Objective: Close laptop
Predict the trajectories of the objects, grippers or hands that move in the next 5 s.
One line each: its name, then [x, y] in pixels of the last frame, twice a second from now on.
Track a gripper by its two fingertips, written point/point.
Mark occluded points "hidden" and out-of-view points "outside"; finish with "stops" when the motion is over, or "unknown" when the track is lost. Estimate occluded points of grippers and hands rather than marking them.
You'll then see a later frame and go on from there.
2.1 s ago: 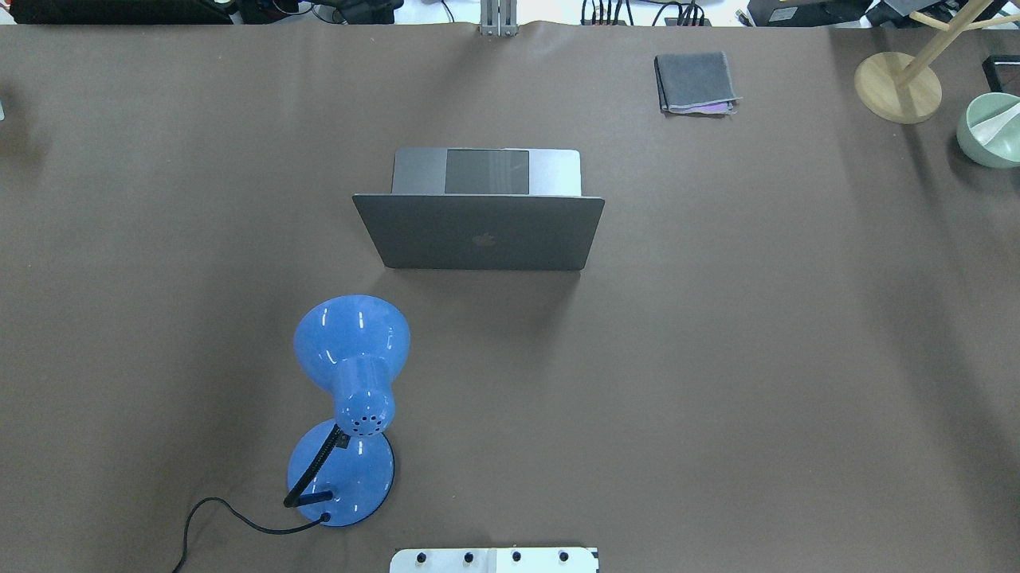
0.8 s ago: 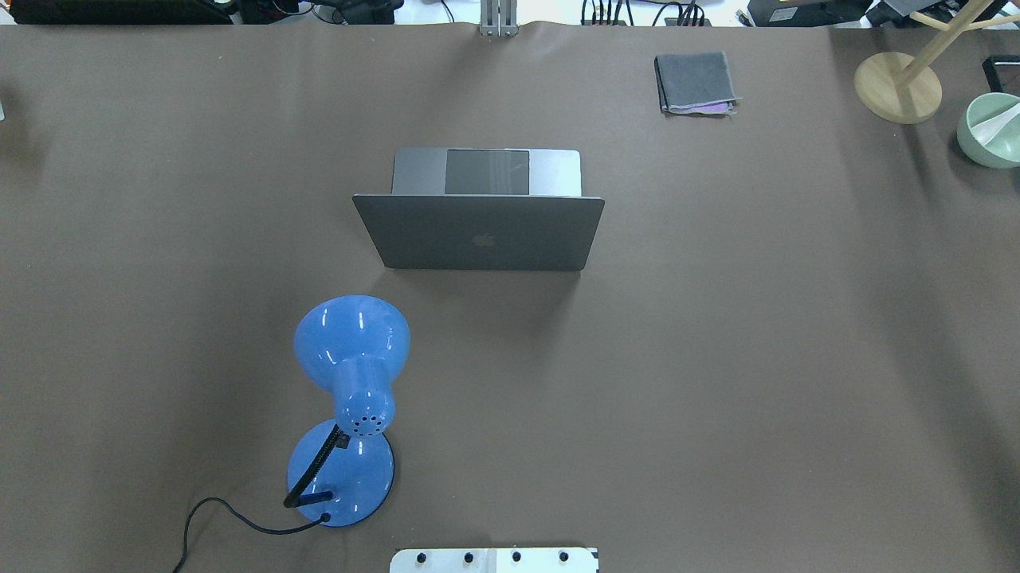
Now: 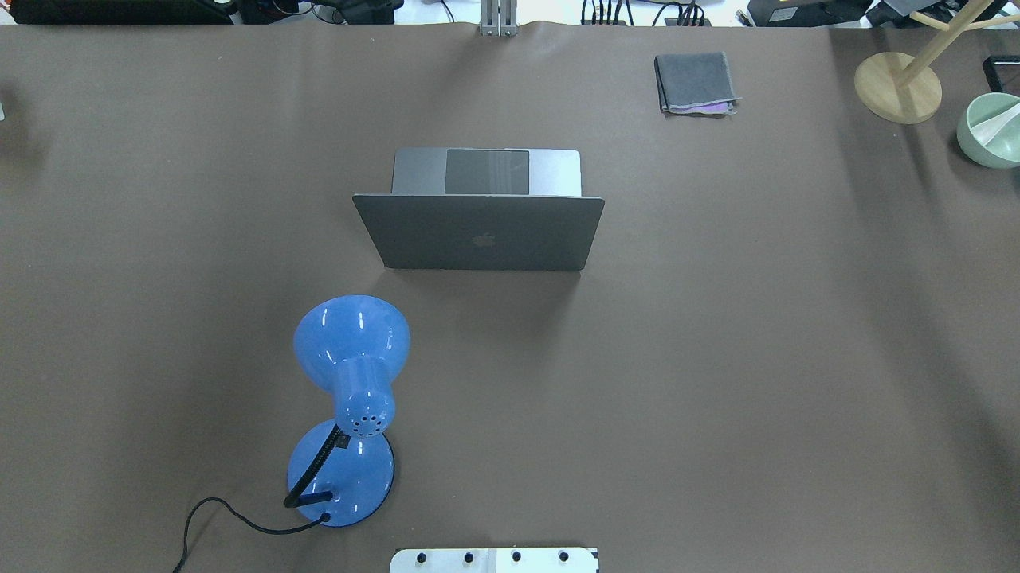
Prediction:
robot's left gripper: outside outside outside/[6, 146] [118, 155]/[171, 154] [202, 157]/[267, 153] [271, 183]/[343, 178] [323, 216]/[384, 212] [361, 222]/[367, 221] [369, 219]/[369, 219] [379, 210]/[379, 210] [383, 202]/[383, 202]
robot's right gripper: outside [1014, 196]/outside [869, 197]/[921, 184] [758, 210]/[824, 202] [667, 241]/[741, 235] [607, 253]/[676, 257] [579, 256]/[623, 262] [576, 253]/[576, 253] [555, 227]/[555, 227] [553, 209]/[553, 209] [550, 191]/[550, 191]

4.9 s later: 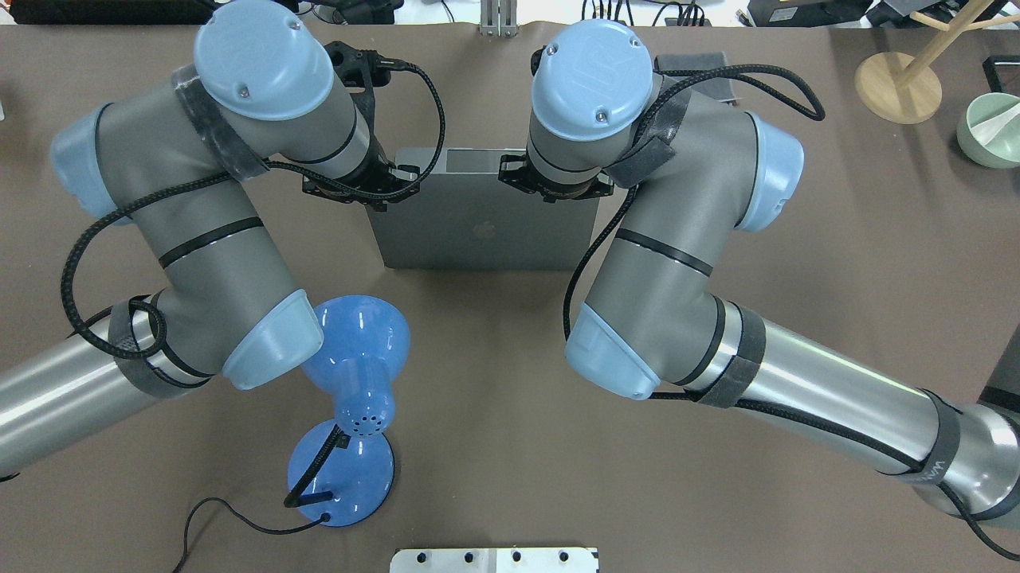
robot's left gripper: [382, 204]/[382, 204] [390, 196]/[390, 196] [403, 173]/[403, 173] [415, 146]/[415, 146] [411, 131]/[411, 131] [404, 127]/[404, 127] [399, 133]/[399, 133] [400, 147]/[400, 147] [404, 156]/[404, 156] [411, 149]/[411, 149] [404, 142]/[416, 142]
robot's right gripper: [550, 195]/[550, 195] [546, 179]/[546, 179] [546, 161]/[546, 161] [547, 148]/[547, 148] [541, 143]/[541, 143] [536, 143]/[536, 143] [541, 148]/[541, 148] [543, 156]/[543, 156] [541, 163]/[541, 163] [543, 150]/[543, 150] [552, 125]/[574, 125]

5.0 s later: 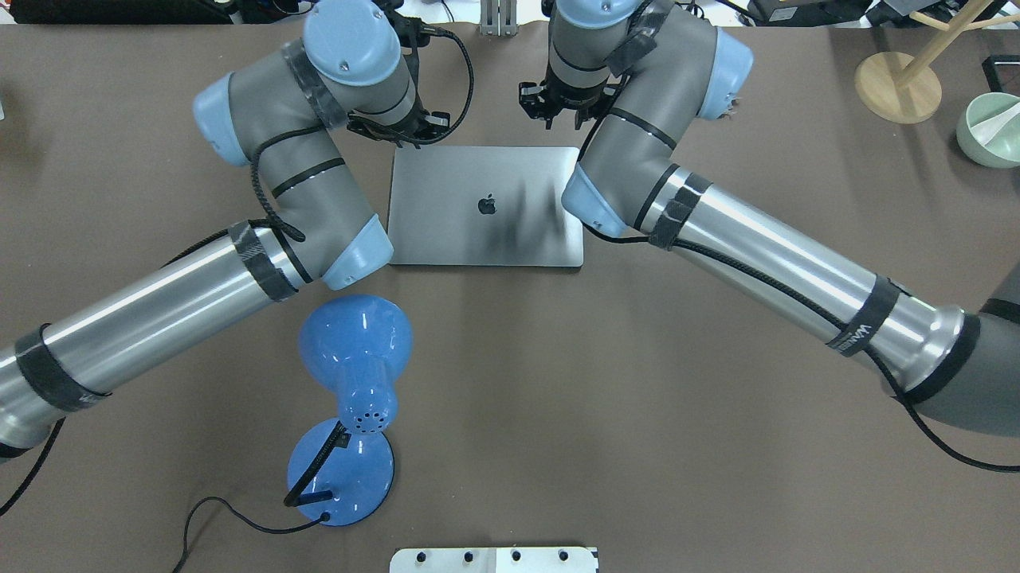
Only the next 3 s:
robot's left gripper: [404, 142]/[416, 142] [298, 151]/[357, 161] [120, 148]/[194, 170] outside outside outside outside
robot's right gripper: [552, 125]/[574, 125] [642, 125]/[704, 118] [807, 147]/[874, 130] [1000, 203]/outside outside outside outside

